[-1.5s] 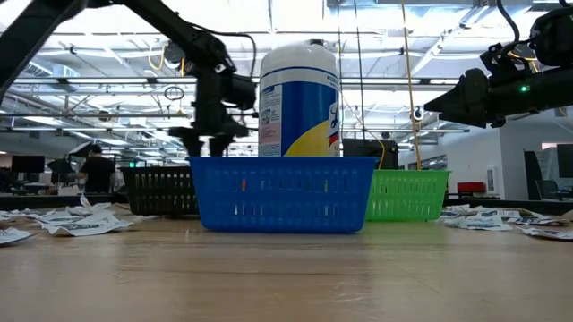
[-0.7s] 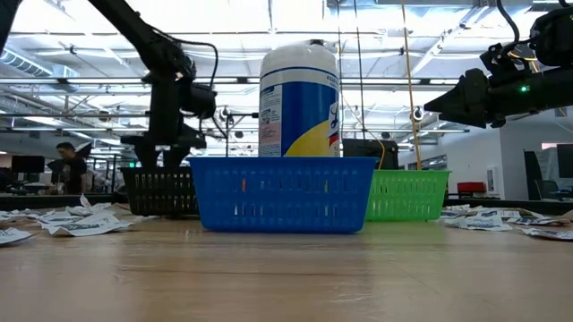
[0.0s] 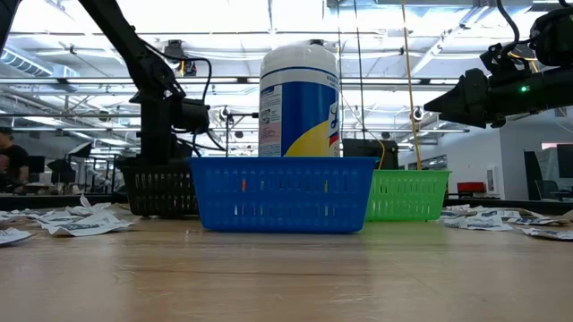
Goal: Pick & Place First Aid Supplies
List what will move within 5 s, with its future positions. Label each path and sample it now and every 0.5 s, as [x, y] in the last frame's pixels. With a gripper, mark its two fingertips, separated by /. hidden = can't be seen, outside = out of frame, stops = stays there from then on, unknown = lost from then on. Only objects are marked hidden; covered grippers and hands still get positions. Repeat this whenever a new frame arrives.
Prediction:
small thin packet: hidden hidden hidden hidden [195, 158] [233, 152] [253, 148] hidden hidden hidden hidden
robot's left gripper: [148, 205]/[164, 206] [153, 209]/[155, 209] [155, 194]/[155, 194] [158, 166]/[158, 166] [178, 160]/[178, 160] [234, 153]/[234, 153] [255, 162]/[255, 162] [263, 178]/[262, 178] [262, 179]/[259, 177] [242, 164]/[244, 162] [227, 163]/[235, 162]

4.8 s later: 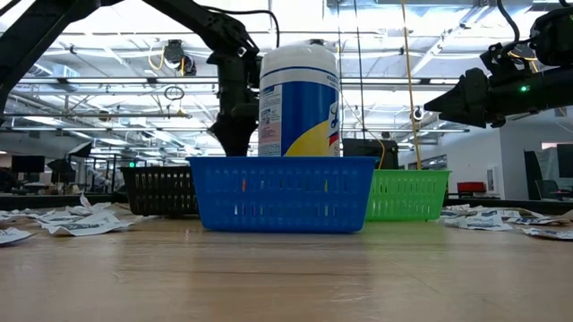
robot's left gripper: [233, 163]/[239, 162] [197, 163]/[202, 161] [128, 168]/[129, 166] [93, 179]/[88, 177] [87, 197]/[78, 197] [82, 202]/[73, 203] [77, 203]/[76, 203] [82, 199]/[82, 199] [88, 195]/[86, 194] [91, 201]/[84, 201] [85, 205]/[83, 205]

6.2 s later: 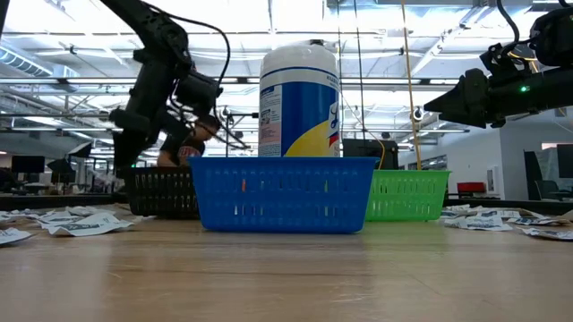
white first aid packet: [120, 180] [179, 151] [221, 152] [252, 155] hidden hidden hidden hidden hidden hidden hidden
robot's left gripper: [114, 174]/[114, 174] [171, 149]/[171, 149] [231, 143]/[231, 143] [258, 155]/[258, 155] [260, 169]/[260, 168] [244, 166]/[247, 164] [220, 162]/[231, 162] [169, 155]/[183, 155] [88, 162]/[102, 160] [104, 171]/[111, 168] [118, 189]/[119, 189]

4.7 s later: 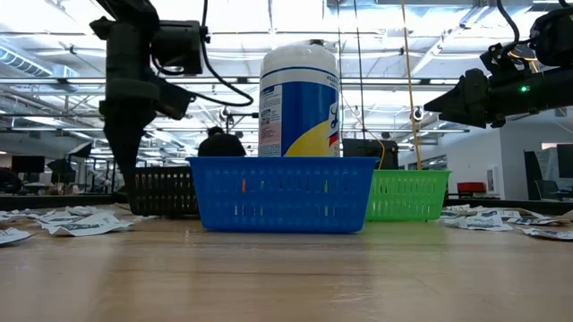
white first aid packet: [119, 212] [119, 212] [119, 212] [119, 210] [115, 194] [108, 170] [159, 153] [228, 146] [253, 153] hidden hidden
robot's left gripper: [124, 174]/[127, 170] [114, 199]/[115, 200] [120, 209]/[121, 209] [121, 209]/[121, 209] [118, 198]/[118, 198] [103, 170]/[103, 170] [150, 154]/[150, 154] [225, 149]/[225, 149] [253, 168]/[253, 168] [257, 174]/[257, 174] [251, 158]/[256, 156]

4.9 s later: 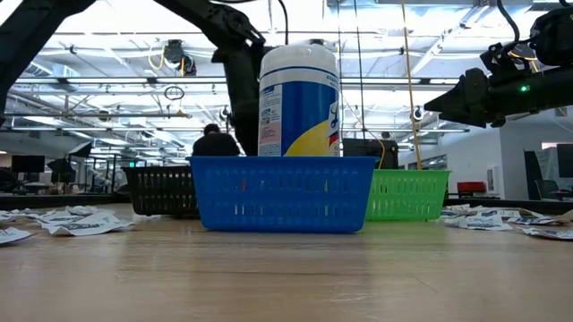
white first aid packet: [84, 211] [84, 211] [84, 211] [84, 211] [84, 211] [84, 211] [84, 211] [93, 201] [114, 175] [158, 159] [193, 156]
robot's left gripper: [255, 165]/[257, 163] [232, 150]/[246, 147] [180, 151]/[195, 149] [120, 159]/[138, 157] [86, 178]/[107, 178] [76, 204]/[97, 207] [83, 213]/[91, 215] [91, 207]/[92, 207] [113, 169]/[113, 169] [157, 154]/[157, 154] [236, 152]/[236, 152]

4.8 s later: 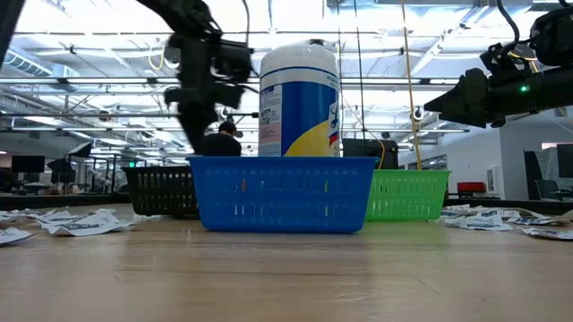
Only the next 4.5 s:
robot's left gripper: [197, 155]/[197, 155] [269, 146]/[269, 146] [279, 169]/[279, 169] [282, 171]/[282, 169] [258, 151]/[260, 147] [229, 136]/[223, 131] [171, 141]/[158, 135] [134, 154]/[118, 148] [125, 184]/[102, 181] [113, 210]/[89, 211]

